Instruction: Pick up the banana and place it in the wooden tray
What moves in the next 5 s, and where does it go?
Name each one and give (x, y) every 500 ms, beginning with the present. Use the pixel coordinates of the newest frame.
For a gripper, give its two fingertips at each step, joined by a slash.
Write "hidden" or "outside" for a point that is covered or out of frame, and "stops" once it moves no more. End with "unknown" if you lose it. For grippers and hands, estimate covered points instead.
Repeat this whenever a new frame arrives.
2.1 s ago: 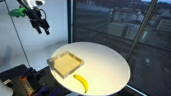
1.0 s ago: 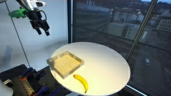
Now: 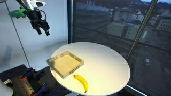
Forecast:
gripper: (48, 36)/(41, 35) (49, 34)/(41, 33) (50, 34)/(43, 33) (51, 35)/(44, 33) (54, 36)/(47, 33) (58, 37)/(52, 34) (63, 38)/(57, 35) (67, 39)/(61, 36) (70, 42)/(65, 38) (74, 46)/(69, 41) (76, 49)/(71, 45)

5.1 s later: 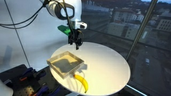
gripper: (77, 50)/(71, 45) (79, 53)/(73, 48) (80, 57)/(75, 51) (79, 61)/(76, 55) (79, 64)/(77, 58) (79, 68)/(78, 61) (80, 71)/(79, 63) (80, 73)/(80, 66) stops

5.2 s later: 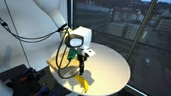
gripper: (80, 75)/(80, 67) (80, 76)/(81, 69) (82, 78)/(83, 71) (81, 79)/(83, 72) (81, 80)/(82, 73) (80, 82)/(81, 74) (80, 81)/(81, 74) (79, 81)/(81, 74) (79, 82)/(80, 75) (79, 83)/(80, 77) (80, 82)/(80, 79)

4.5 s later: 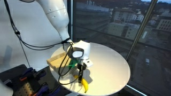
yellow banana: (83, 82) (84, 81) (85, 80) (86, 77) (87, 74) (87, 71) (86, 68) (84, 64) (82, 61) (79, 58) (77, 56)
gripper: (79, 83)/(80, 77) (80, 82)/(80, 79) (81, 81)/(81, 78) (82, 78)/(82, 75) (82, 76)/(82, 73) (83, 72)/(82, 70) (82, 69)/(81, 67) (80, 66)/(79, 63) (77, 63)/(76, 60) (76, 60)/(74, 58) (74, 59)/(73, 57)

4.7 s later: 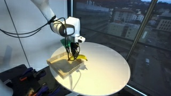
yellow banana: (78, 57) (76, 56) (75, 54) (74, 54) (73, 53) (73, 53) (72, 53) (71, 53) (70, 53) (68, 54) (67, 54)
gripper: (75, 60)/(74, 58) (74, 58)/(72, 56) (72, 57)/(70, 55) (71, 55)/(69, 54) (70, 56)/(69, 54) (70, 56)/(69, 54) (70, 56)/(68, 54) (68, 55)/(67, 53) (68, 55)/(66, 53) (66, 55)/(64, 54) (65, 57)/(63, 55)

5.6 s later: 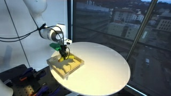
yellow banana: (66, 58) (66, 60) (65, 61) (65, 62) stops
gripper: (64, 60)/(63, 58) (64, 61)/(62, 60) (65, 62)/(61, 59) (65, 62)/(61, 58) (66, 61)/(61, 58) (66, 59)/(61, 56) (66, 57)/(62, 54) (67, 55)/(63, 52) (67, 53)/(63, 50) (67, 51)/(63, 48) (68, 49)/(63, 46)

